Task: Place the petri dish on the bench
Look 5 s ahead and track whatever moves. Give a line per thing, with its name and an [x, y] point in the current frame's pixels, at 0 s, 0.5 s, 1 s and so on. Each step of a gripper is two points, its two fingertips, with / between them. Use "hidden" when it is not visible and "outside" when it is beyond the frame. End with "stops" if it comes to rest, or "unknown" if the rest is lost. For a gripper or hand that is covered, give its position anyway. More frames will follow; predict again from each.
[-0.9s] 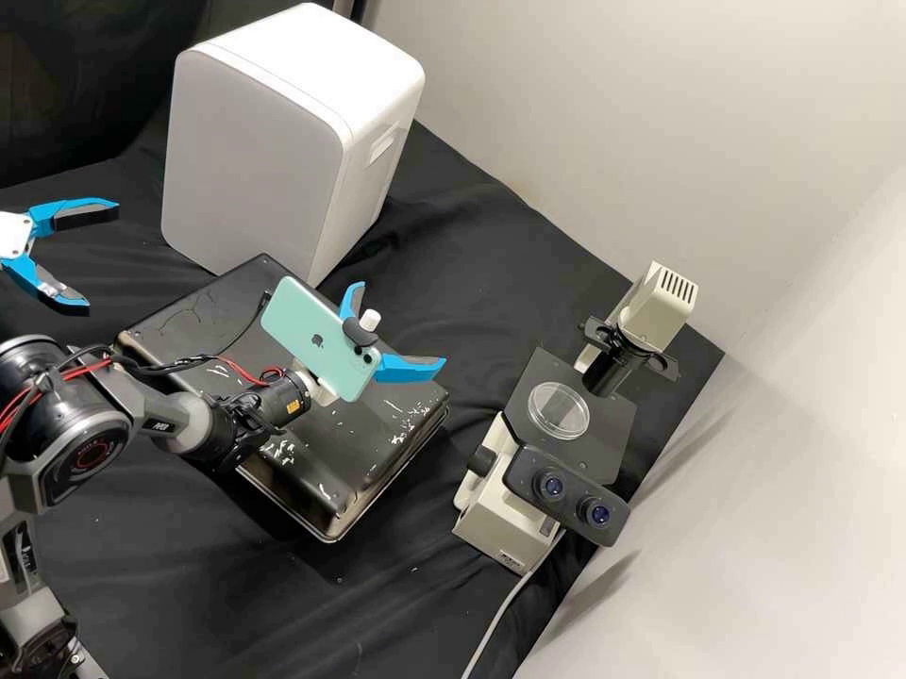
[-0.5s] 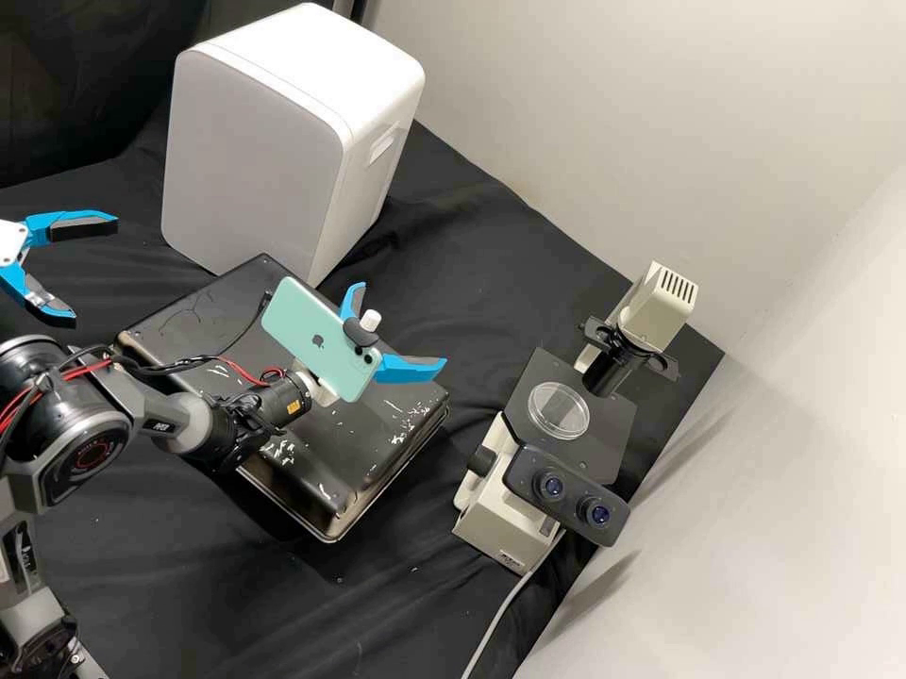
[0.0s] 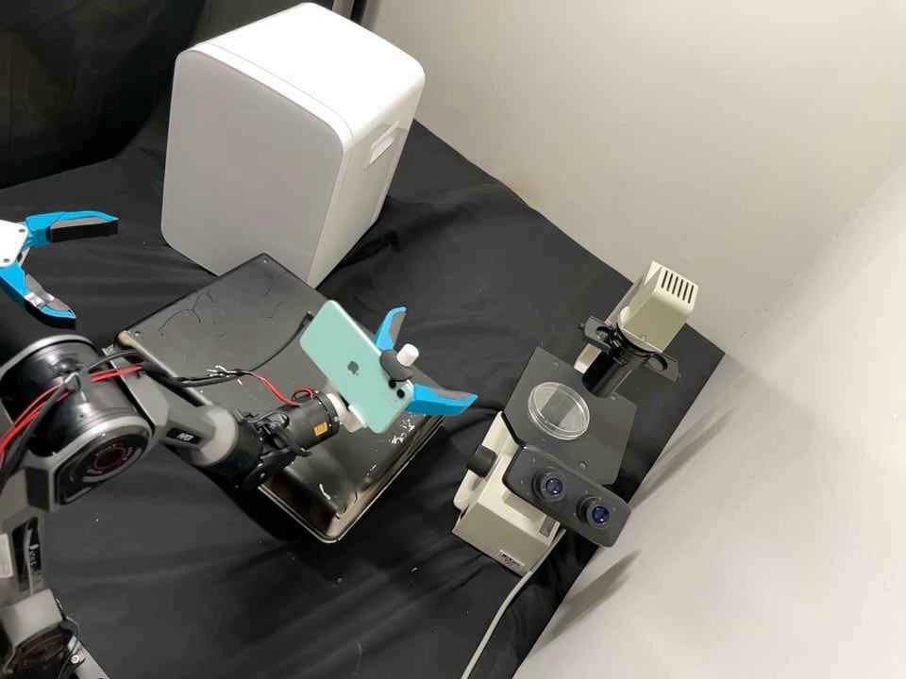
left gripper: [118, 224]/[75, 320] [118, 225]/[74, 322] [118, 226]/[74, 324] [118, 230]/[73, 327] [119, 233]/[71, 331] [119, 235]/[71, 333] [120, 237]/[72, 335] [121, 239]/[72, 337] stops
right gripper: [405, 308]/[476, 397] [438, 324]/[505, 415] [469, 338]/[535, 430] [491, 348]/[557, 438] [518, 362]/[576, 445] [530, 366]/[587, 447] [534, 365]/[595, 451] [538, 366]/[598, 451] [542, 368]/[598, 449] [547, 371]/[596, 444] [553, 375]/[592, 436]

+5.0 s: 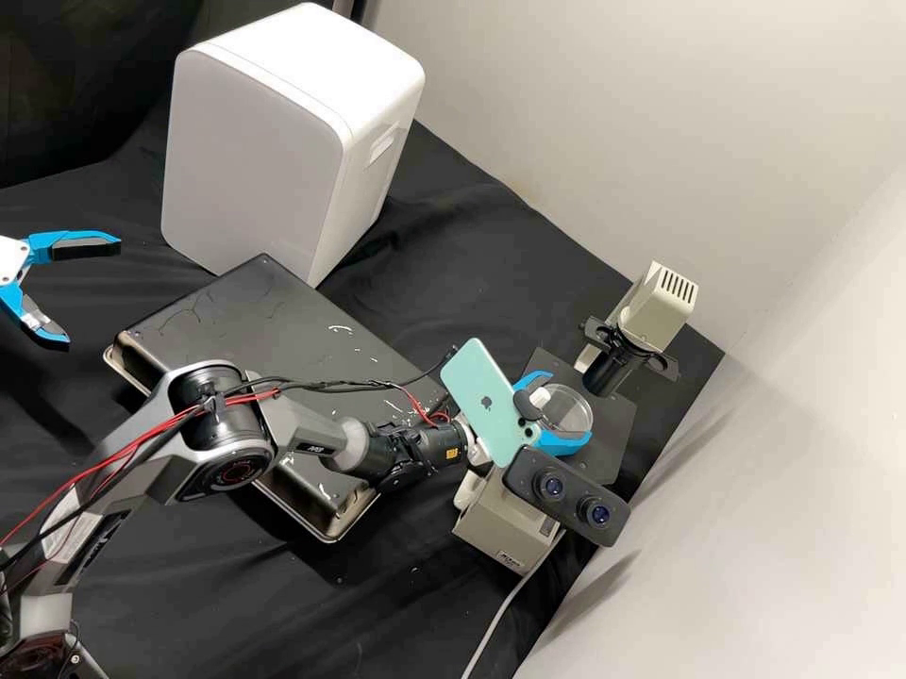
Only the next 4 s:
clear petri dish: [562, 412] [559, 409] [544, 406] [520, 397] [487, 380] [449, 350] [417, 340] [402, 350] [394, 361]
right gripper: [553, 375]/[592, 436] [551, 372]/[589, 433] [537, 369]/[573, 431] [512, 360]/[548, 422] [480, 343]/[516, 404] [440, 313]/[480, 372] [406, 304]/[451, 357] [391, 315]/[435, 366] [382, 327]/[425, 378]

